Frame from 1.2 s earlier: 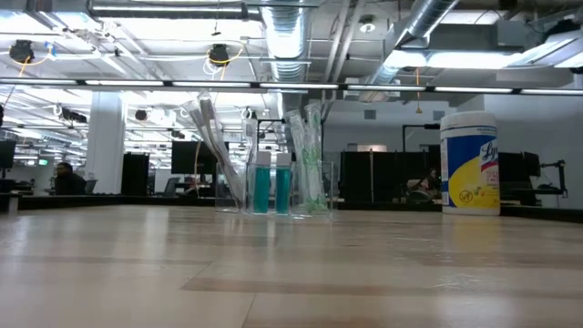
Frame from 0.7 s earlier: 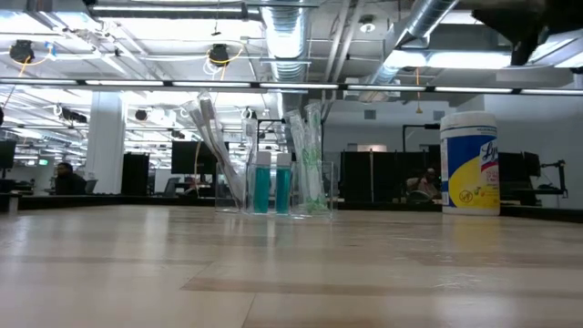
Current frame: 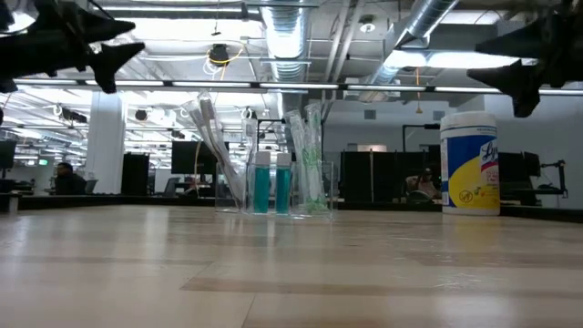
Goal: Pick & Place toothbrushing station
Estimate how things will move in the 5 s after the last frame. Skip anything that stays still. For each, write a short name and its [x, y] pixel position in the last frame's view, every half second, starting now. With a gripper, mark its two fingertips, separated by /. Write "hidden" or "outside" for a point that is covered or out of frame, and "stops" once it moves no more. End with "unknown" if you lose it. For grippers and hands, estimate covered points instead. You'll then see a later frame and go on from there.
robot's left gripper: [145, 43]/[136, 25] [161, 82]/[157, 68] [166, 98]/[166, 83] [166, 93]/[165, 78] [143, 18]/outside outside [134, 30]/outside [162, 56]/[146, 33] [160, 52]/[144, 28] stops
robot's right gripper: [474, 50]/[467, 72] [463, 96]/[466, 109] [462, 105]/[465, 116] [462, 106]/[465, 117] [454, 114]/[466, 123] [469, 113]/[484, 122] [461, 117]/[475, 125] [455, 96]/[461, 109] [453, 102]/[461, 114] stops

